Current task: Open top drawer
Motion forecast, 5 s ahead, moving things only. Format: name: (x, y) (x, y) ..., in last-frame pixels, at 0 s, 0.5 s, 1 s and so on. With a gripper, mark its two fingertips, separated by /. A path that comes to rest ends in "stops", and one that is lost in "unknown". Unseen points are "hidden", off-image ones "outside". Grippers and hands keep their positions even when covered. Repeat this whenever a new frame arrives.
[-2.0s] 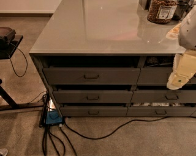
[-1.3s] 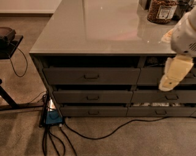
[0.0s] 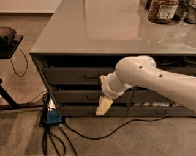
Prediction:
white gripper with tan fingers: (101, 77)/(98, 114) (104, 67)/(97, 100) (108, 63)/(101, 94) (114, 63)/(108, 94) (115, 62)/(112, 92) (110, 63)/(109, 93) (107, 63)/(106, 91) (107, 63)/(106, 89) (106, 65)/(105, 84) (106, 67)/(105, 80) (106, 67)/(105, 80)

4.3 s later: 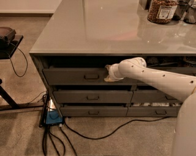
gray drawer with metal handle: (92, 74) (92, 74) (92, 75) (92, 76) (91, 77) (91, 78) (91, 79) (91, 80) (91, 82) stops
white gripper with tan fingers: (106, 66)/(105, 80) (106, 67)/(105, 80) (106, 68)/(105, 80) (106, 69)/(105, 81) (105, 72)/(104, 84) (105, 74)/(104, 86) (104, 75)/(104, 87) (104, 77)/(104, 89) (105, 81)/(104, 92) (105, 82)/(105, 94) (105, 83)/(105, 94)

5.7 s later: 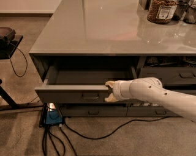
white gripper with tan fingers: (106, 84)/(105, 100) (107, 78)/(107, 107) (108, 73)/(107, 108) (107, 67)/(108, 104) (109, 60)/(110, 89) (112, 57)/(111, 73) (111, 57)/(111, 60) (112, 61)/(112, 65) (113, 67)/(113, 70) (114, 71)/(114, 74) (115, 75)/(115, 78)

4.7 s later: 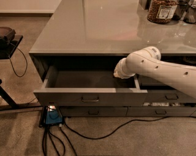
gray drawer with metal handle: (91, 85) (91, 85) (91, 85) (91, 85) (91, 85) (91, 85) (91, 88) (90, 91) (90, 91) (90, 91) (90, 94)
white gripper with tan fingers: (115, 72)/(114, 75) (115, 76)/(115, 79) (115, 78)/(115, 81) (115, 79)/(114, 82) (115, 79)/(114, 82) (115, 76)/(114, 85) (116, 69)/(115, 92) (117, 66)/(115, 96) (118, 70)/(116, 99) (118, 73)/(117, 101) (117, 74)/(118, 104)

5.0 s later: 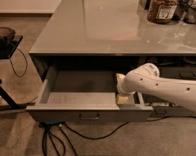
gray drawer with metal handle: (90, 94) (90, 96) (90, 97) (90, 97) (90, 98) (90, 98) (89, 99) (89, 100) (89, 101) stops
white gripper with tan fingers: (117, 74)/(118, 104) (118, 76)/(121, 108) (119, 83)/(122, 108) (121, 92)/(123, 107) (122, 101)/(123, 106) (120, 105)/(121, 109) (118, 108)/(120, 113) (121, 111)/(122, 116) (122, 112)/(124, 117) (123, 113)/(125, 118) (124, 115)/(126, 120)

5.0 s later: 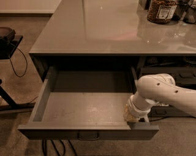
gray drawer with metal handle: (89, 103) (89, 105) (89, 107) (89, 110) (89, 112) (89, 112) (89, 112) (89, 113) (89, 115) (89, 116) (89, 116)
white gripper with tan fingers: (124, 115)/(126, 120) (125, 118)/(127, 123) (127, 123)/(128, 128) (128, 129)/(130, 134) (130, 136)/(131, 140) (130, 135)/(131, 140) (129, 131)/(133, 144) (127, 122)/(135, 149) (127, 112)/(139, 151) (134, 103)/(147, 151) (155, 89)/(164, 150)

